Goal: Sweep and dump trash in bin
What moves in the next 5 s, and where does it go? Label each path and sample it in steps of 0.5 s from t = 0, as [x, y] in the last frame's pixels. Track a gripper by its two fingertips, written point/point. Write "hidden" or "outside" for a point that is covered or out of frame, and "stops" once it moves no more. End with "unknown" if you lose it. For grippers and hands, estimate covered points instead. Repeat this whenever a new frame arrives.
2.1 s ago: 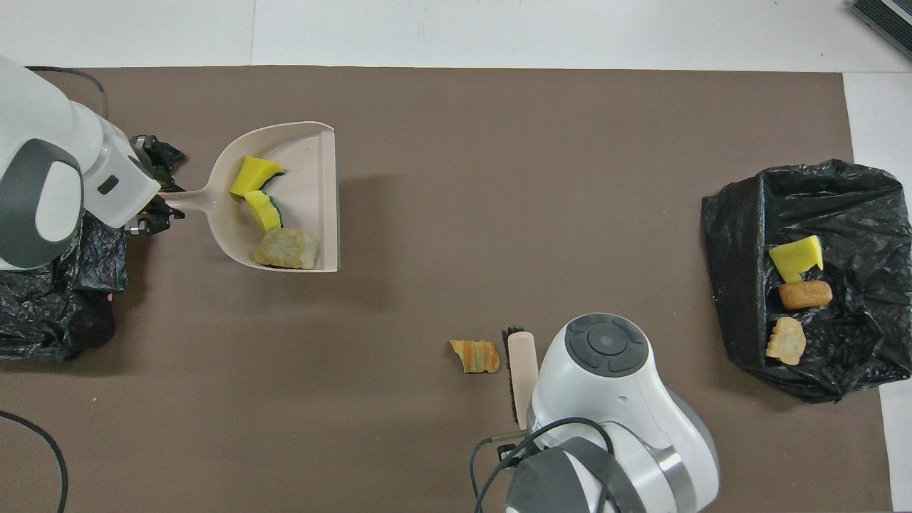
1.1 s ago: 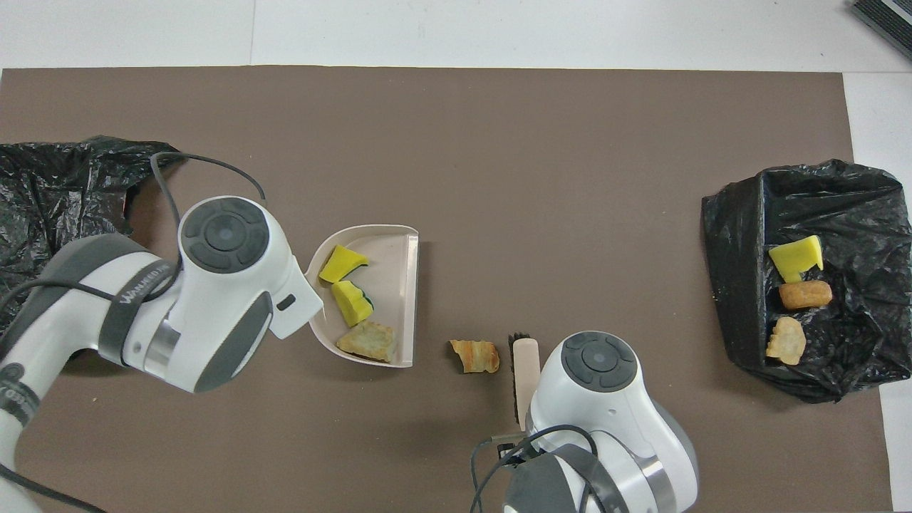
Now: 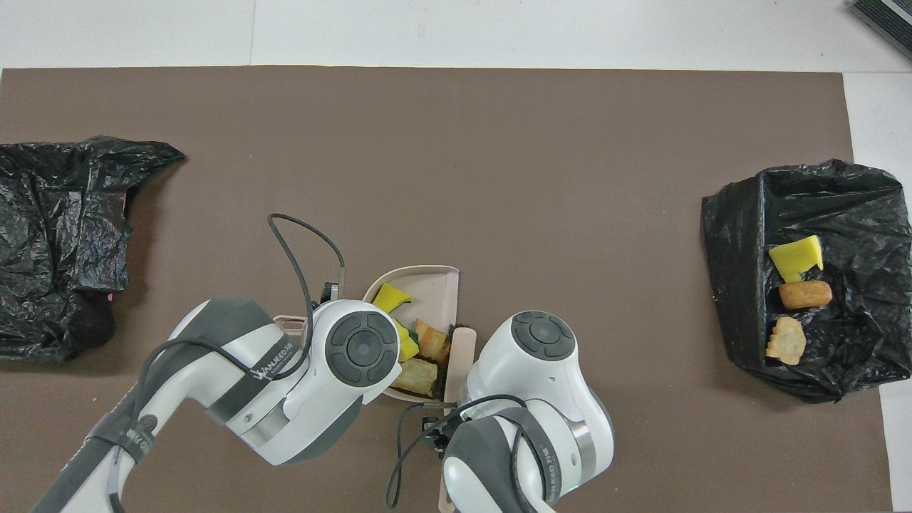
beige dustpan: [398, 331] [382, 305] [356, 264] [263, 238] [146, 239] [50, 257] [6, 245] [3, 222] hidden hidden [27, 220]
beige hand brush: [455, 416] [453, 413] [489, 423] hidden hidden hidden hidden [484, 425] stops
yellow sponge wedge: [390, 298] [375, 269] [348, 228] [258, 198] [148, 196] [52, 212] [7, 215] hidden [20, 174] [20, 174] hidden
yellow and green sponge piece: [403, 341] [372, 309] [345, 268] [249, 241] [132, 240] [66, 254] hidden hidden hidden hidden hidden
pale bread chunk: [410, 375] [388, 348] [362, 306] [263, 283] [147, 286] [51, 305] [10, 311] hidden [30, 238] [30, 238] hidden
orange striped pastry piece: [432, 342] [400, 314] [375, 274] [283, 249] [168, 250] [69, 267] [23, 271] hidden [30, 295] stops
robot's left gripper: [321, 333]/[323, 315] [306, 313]/[308, 295] [272, 265]/[274, 247] [169, 219]/[173, 200] [36, 218]/[42, 199] outside outside outside outside outside outside
robot's right gripper: [457, 454]/[442, 453] [465, 455]/[449, 456] [509, 479]/[492, 480] [502, 480]/[486, 482] [501, 473]/[485, 475] [498, 462]/[478, 463] [495, 427]/[444, 428] [544, 333]/[484, 331] [630, 256]/[564, 254] [794, 240]/[717, 231] outside/[834, 253]

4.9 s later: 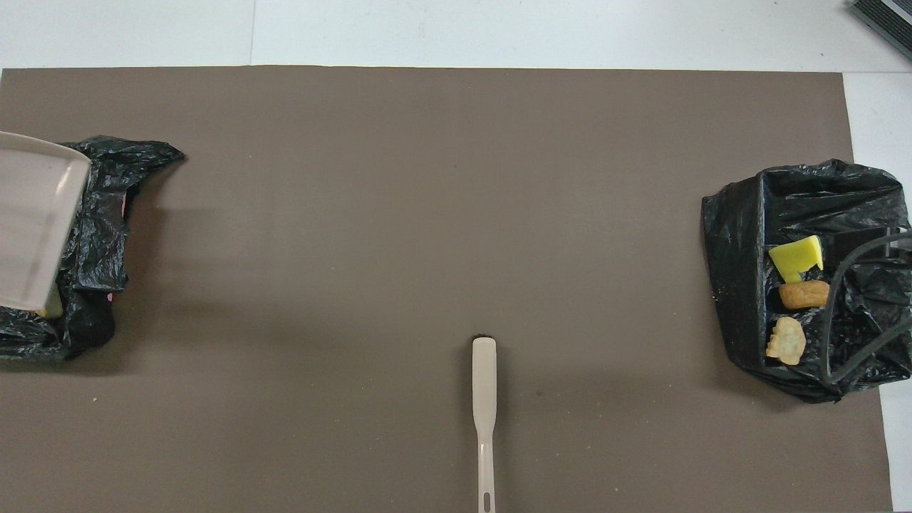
beige dustpan: [11, 218] [113, 228] [239, 239] [365, 249] [443, 256] [482, 238] [492, 234] stops
robot's left gripper: outside outside [151, 288]/[141, 268] [302, 335]/[284, 322] [417, 341]/[398, 334] [471, 309]/[452, 305] [495, 294]/[477, 293] [496, 275]/[457, 275] [424, 215]/[368, 226] [312, 174]/[255, 180] [213, 164]/[151, 164]

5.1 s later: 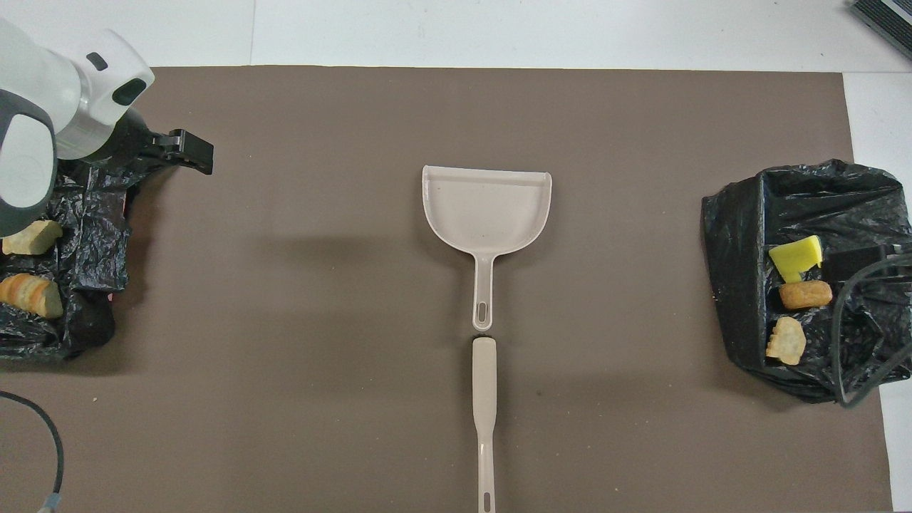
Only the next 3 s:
robot's left gripper: [204, 164]/[140, 163] [135, 180]/[62, 177] [95, 218]/[11, 220] [97, 238]/[14, 239] stops

